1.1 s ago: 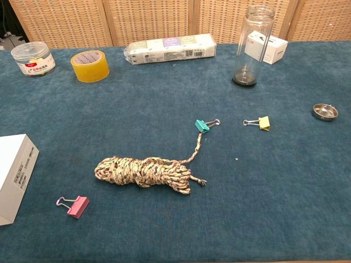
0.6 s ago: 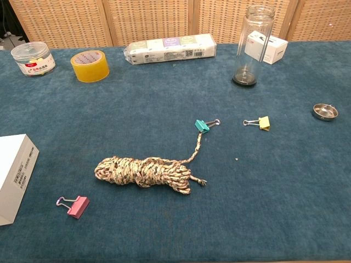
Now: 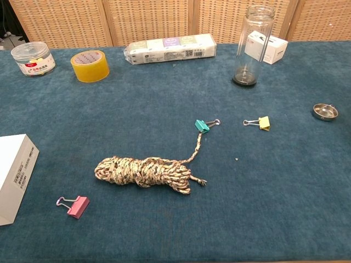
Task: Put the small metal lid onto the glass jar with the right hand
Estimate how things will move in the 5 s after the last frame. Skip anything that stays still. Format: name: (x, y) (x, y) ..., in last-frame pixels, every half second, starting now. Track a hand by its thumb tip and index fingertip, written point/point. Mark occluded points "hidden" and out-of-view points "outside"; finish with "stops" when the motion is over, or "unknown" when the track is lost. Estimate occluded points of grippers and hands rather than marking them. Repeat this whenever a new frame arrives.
small round metal lid: (325, 112) (325, 112) (325, 112) (325, 112) (325, 112) (325, 112) (325, 112) (325, 112) (324, 109) (327, 95) (337, 50)
black five-fingered robot hand: outside (342, 99)/(331, 82) (337, 102)/(328, 88) (328, 108)/(322, 98) (327, 111)/(322, 103) (326, 111)/(322, 106) (326, 111)/(326, 106) (326, 111)/(324, 106) (326, 107)/(324, 103) (330, 90)/(330, 86) (337, 74)/(337, 71)

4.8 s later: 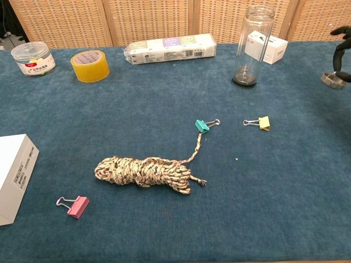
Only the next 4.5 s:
small round metal lid: (333, 81) (341, 20) hidden hidden (258, 1) (263, 5) (263, 7) (260, 15) stops
black five-fingered robot hand: (337, 74)/(337, 71) outside outside outside outside (267, 1)/(264, 0) (266, 2)/(264, 0) (270, 1)/(264, 0) outside outside

